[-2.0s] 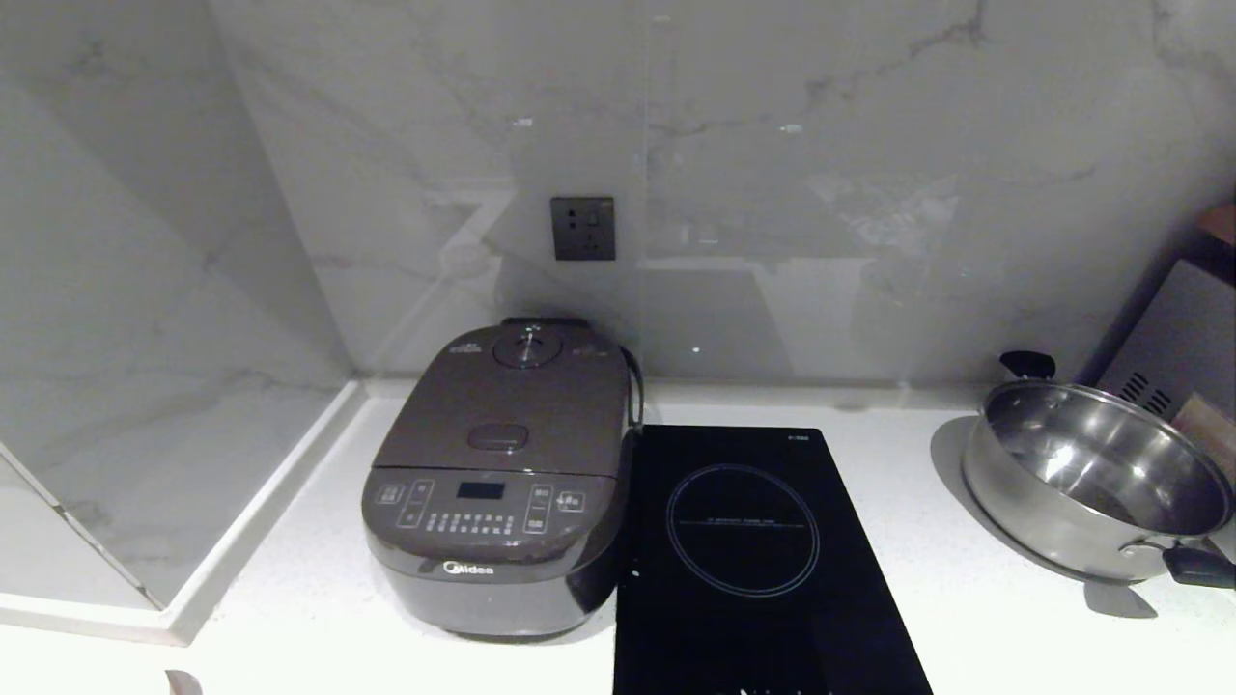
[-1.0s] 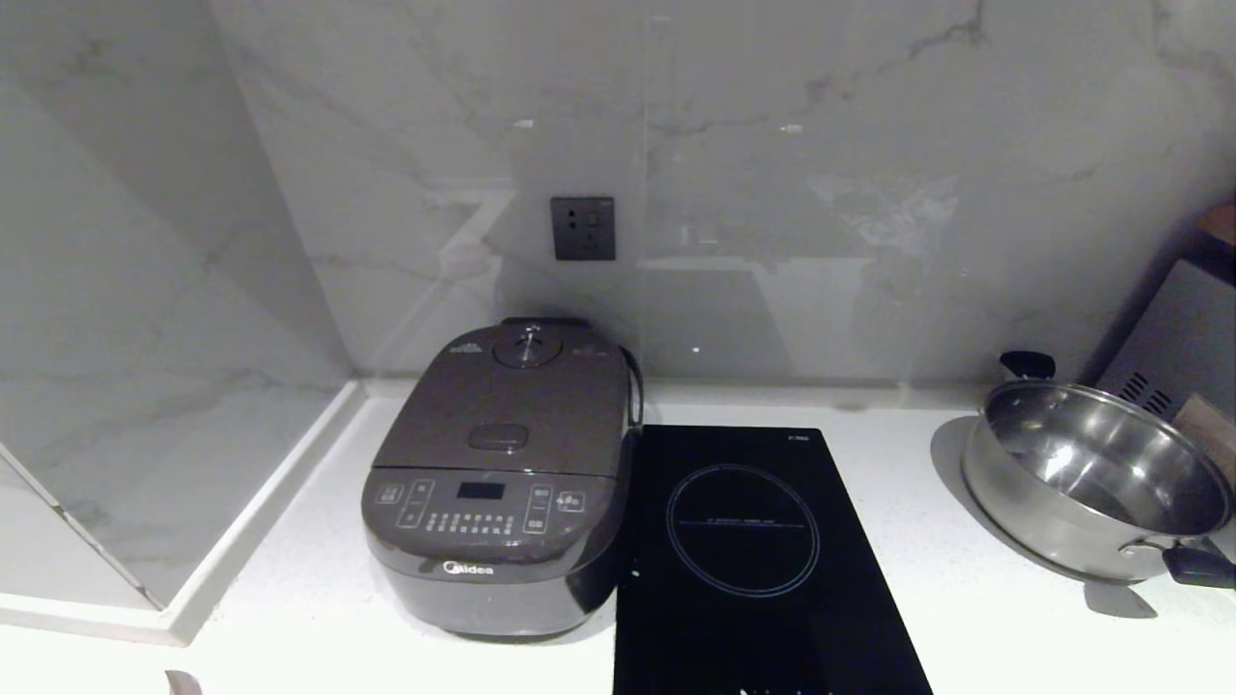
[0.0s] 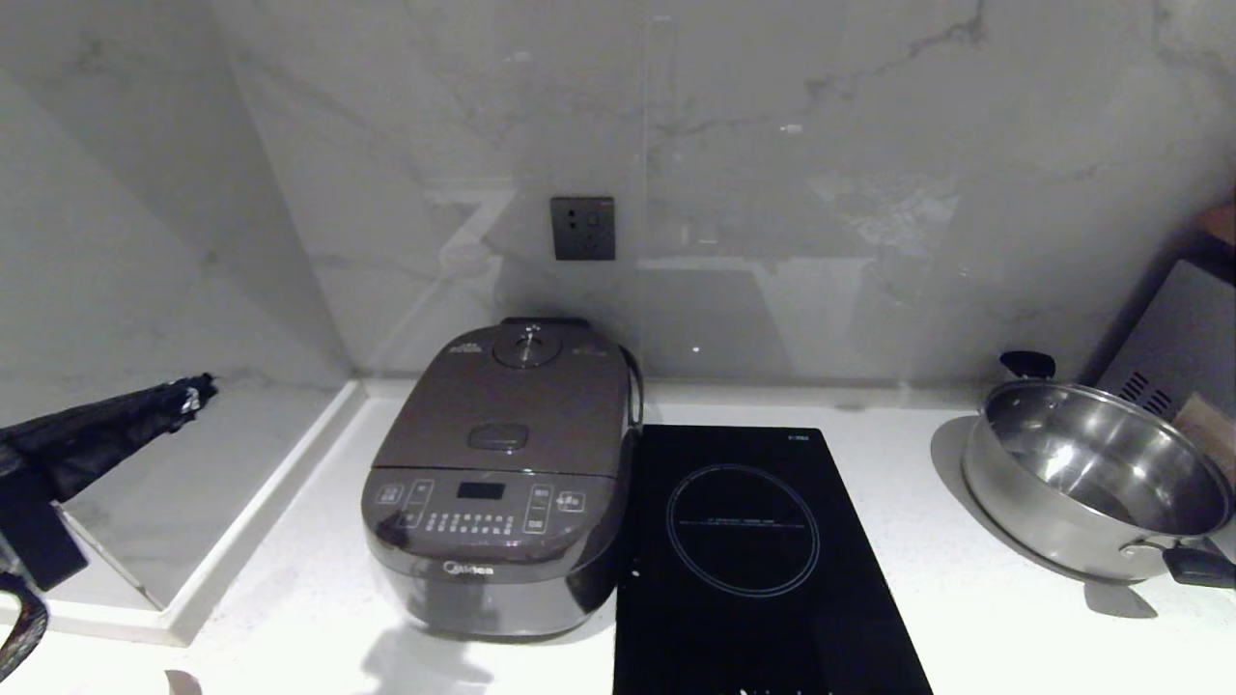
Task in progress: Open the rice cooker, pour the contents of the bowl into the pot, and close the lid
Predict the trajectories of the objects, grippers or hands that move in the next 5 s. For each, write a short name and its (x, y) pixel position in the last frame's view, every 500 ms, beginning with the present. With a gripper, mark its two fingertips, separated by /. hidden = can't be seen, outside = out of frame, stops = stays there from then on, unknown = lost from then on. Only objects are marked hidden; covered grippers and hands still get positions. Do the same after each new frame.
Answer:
rice cooker lid: (508, 400) (508, 400) (508, 400) (508, 400) (508, 400) (508, 400) (508, 400) (508, 400) (506, 378) (498, 298) (501, 265)
robot's left gripper: (210, 397)/(213, 398) (415, 312)/(418, 313) (484, 345)/(486, 346) (483, 401)/(485, 402) (493, 415)/(495, 416) (505, 422)/(508, 423) (501, 436)/(503, 437) (503, 455)/(505, 455) (465, 386)/(467, 386) (402, 317)/(404, 317) (289, 307)/(292, 306)

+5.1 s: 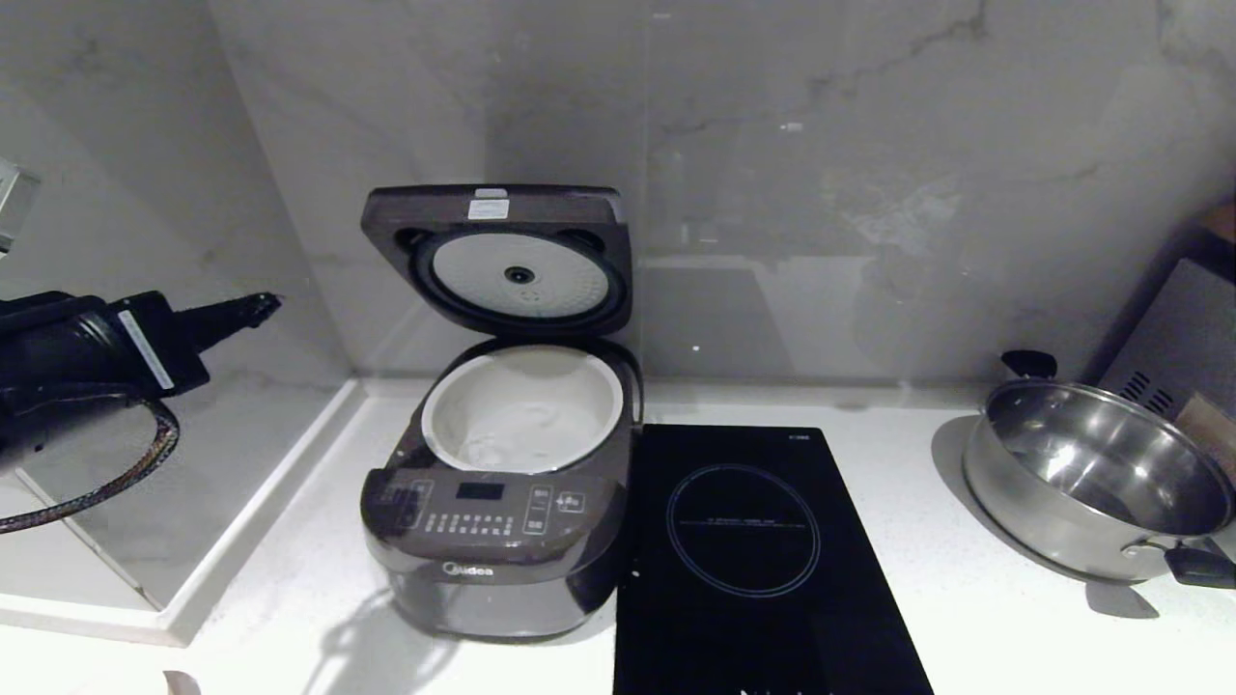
robot's left gripper: (270, 313)/(273, 312) (240, 357)/(243, 357) (196, 373)/(199, 373) (148, 436)/(151, 436) (89, 494)/(93, 495) (31, 567)/(35, 569) outside (45, 669)/(50, 670) (80, 692)/(85, 693) outside outside

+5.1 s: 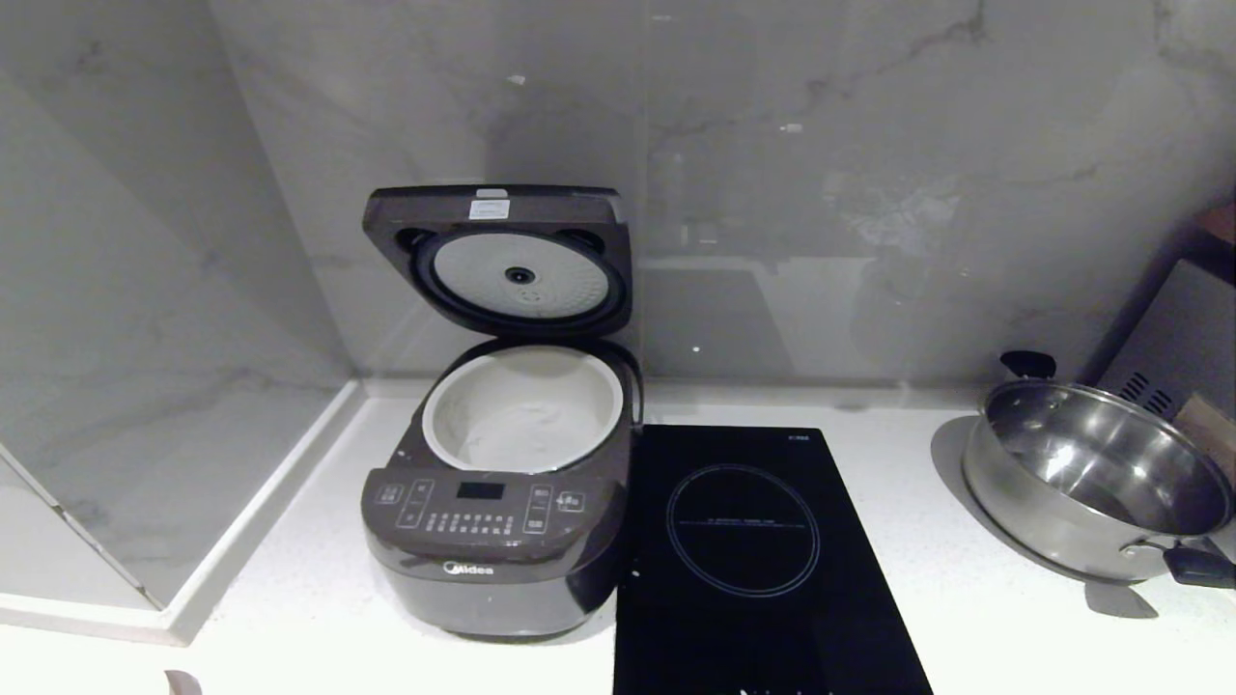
rice cooker lid: (502, 261) (502, 261) (502, 261) (502, 260) (509, 246) (515, 232) (594, 225) (719, 223) (985, 241) (1116, 278) (1213, 305)
pink bowl: (112, 691) (112, 691) (112, 691) (114, 689) (142, 658) (170, 626) (256, 583) (376, 534) (577, 486) (691, 491) (774, 494)
chrome faucet handle: hidden hidden hidden hidden hidden hidden hidden hidden (120, 465) (271, 419) (382, 384)

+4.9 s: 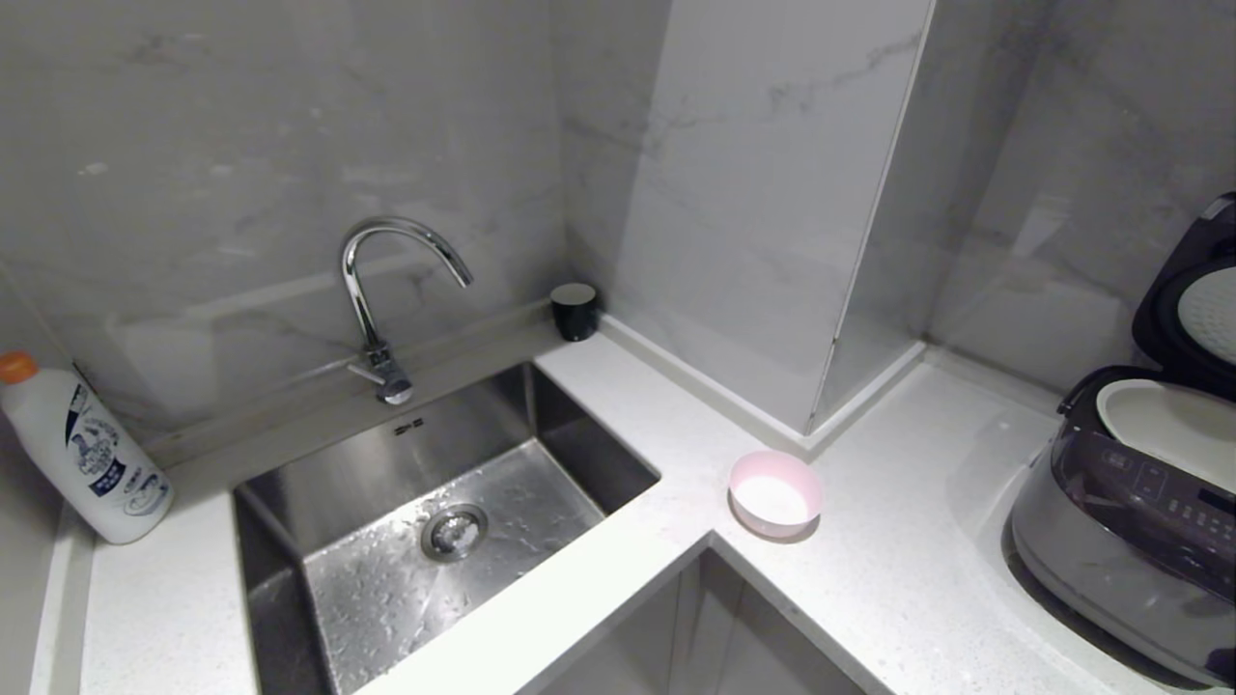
robot's left gripper: outside outside (191, 493)/(195, 492) (336, 380)/(338, 378) (332, 399)/(361, 387) (322, 393)/(377, 370) (319, 387)/(379, 358) (322, 380)/(369, 356) (345, 368)/(349, 366) (344, 374)/(349, 372) (344, 378)/(349, 376)

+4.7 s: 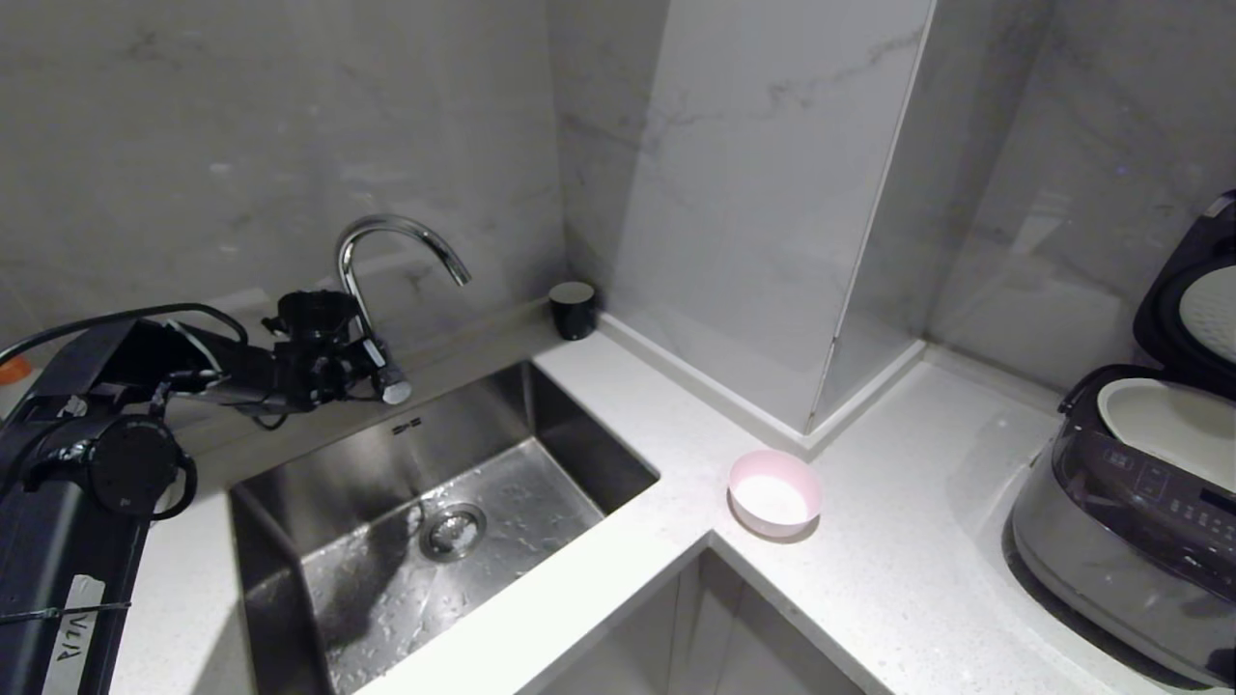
robot's left gripper: (344, 375)/(349, 373) (345, 383)/(351, 381) (344, 384)/(349, 381) (332, 390)/(362, 375) (330, 398)/(383, 372) (369, 432)/(433, 398) (502, 396)/(573, 378) (610, 391)/(683, 390) (676, 429)/(751, 442) (701, 460)/(778, 479) (705, 478)/(781, 499)

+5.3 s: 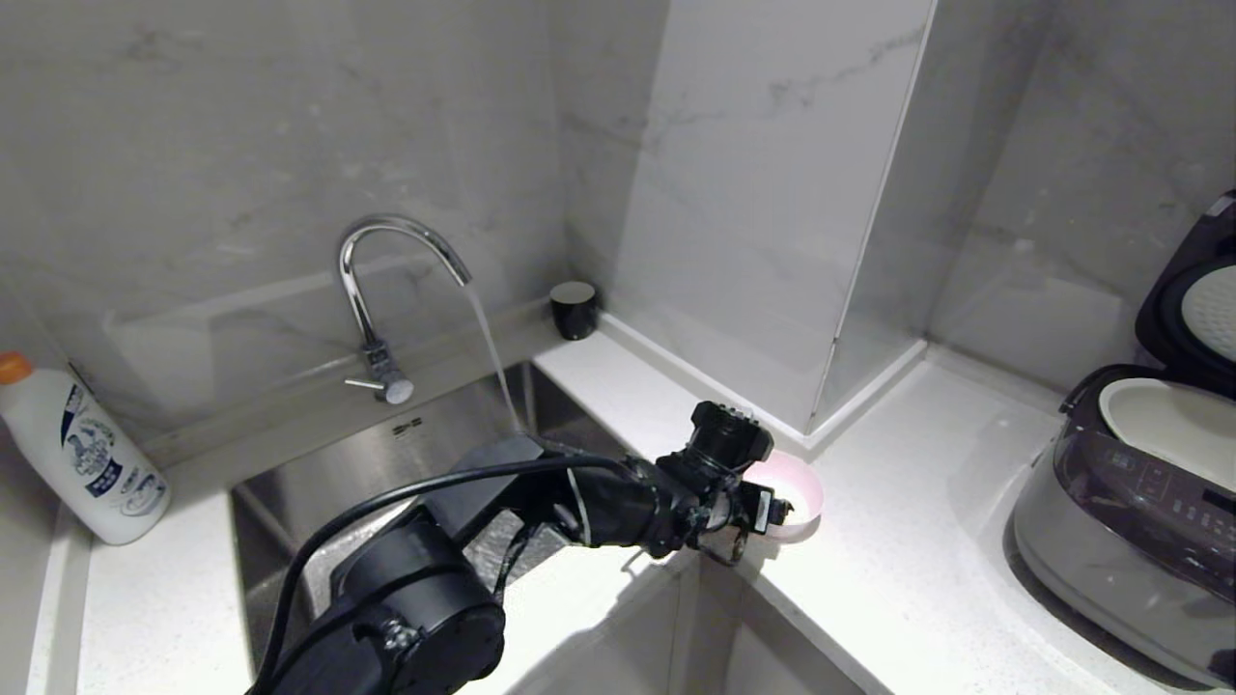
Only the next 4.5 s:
pink bowl: (774, 494) (783, 506) (783, 515) (732, 514) (667, 495) (598, 471) (535, 449) (498, 441) (497, 430) (496, 421)
robot's left gripper: (705, 482)/(780, 504) (724, 499)/(756, 509) (736, 504)/(739, 505) (692, 500)/(694, 501) (634, 485)/(637, 486) (559, 467)/(561, 467) (494, 451)/(496, 450) (463, 450)/(465, 449) (457, 438)/(459, 437) (460, 430)/(462, 429)

